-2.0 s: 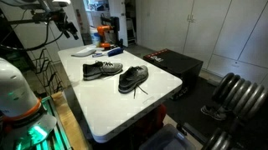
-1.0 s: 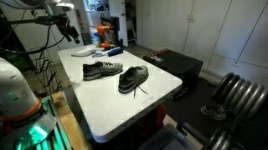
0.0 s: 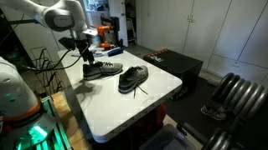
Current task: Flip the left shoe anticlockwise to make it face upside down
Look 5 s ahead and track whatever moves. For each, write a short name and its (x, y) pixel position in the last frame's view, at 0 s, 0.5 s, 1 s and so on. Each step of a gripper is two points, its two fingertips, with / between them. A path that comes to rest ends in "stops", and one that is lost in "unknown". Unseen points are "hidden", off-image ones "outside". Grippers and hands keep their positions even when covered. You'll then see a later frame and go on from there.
grey running shoe with blue sole: (102, 70) (102, 70) (101, 71) (101, 72) (103, 75) (104, 74) (107, 69) (109, 69) (109, 71) stops
gripper: (92, 67)/(86, 62) (94, 72)/(90, 68) (97, 73)/(92, 68) (97, 77)/(94, 73) (99, 79)/(98, 78) (98, 75)/(97, 75) (101, 67)/(100, 68) (104, 65)/(104, 66) (106, 63)/(105, 68) (107, 62)/(103, 70) (107, 62)/(102, 65)

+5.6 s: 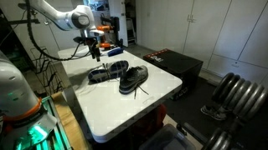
gripper: (99, 61)/(95, 59) (95, 62)/(91, 57) (94, 64)/(91, 57) (93, 73)/(91, 65) (101, 74)/(98, 65) (100, 81)/(98, 71) (101, 81)/(97, 70) (101, 78)/(97, 67) (104, 75)/(99, 65) (107, 73)/(103, 62) (111, 70)/(107, 59)

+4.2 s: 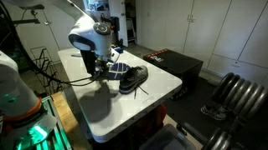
grey running shoe with blue sole: (111, 72) (111, 71) (112, 70) (113, 68) (113, 68) (112, 69) (112, 69) (113, 69) (113, 69) stops
gripper: (105, 75)/(100, 64) (109, 71)/(105, 61) (111, 69)/(108, 59) (115, 65)/(112, 55) (116, 65)/(113, 59) (116, 67)/(113, 61) (116, 67)/(113, 62) (116, 65)/(114, 63) (117, 64)/(115, 64) (118, 61)/(115, 63) (120, 60)/(118, 63)

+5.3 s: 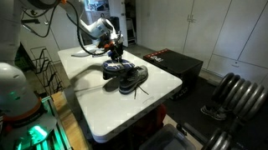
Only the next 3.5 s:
grey running shoe with blue sole: (117, 69) (121, 72) stops
gripper: (121, 61)/(119, 64) (124, 63)/(122, 66) (126, 62)/(122, 67) (127, 59)/(122, 65) (124, 56)/(120, 61) (122, 52)/(117, 54) (119, 55)/(113, 53) (113, 58)/(108, 53)

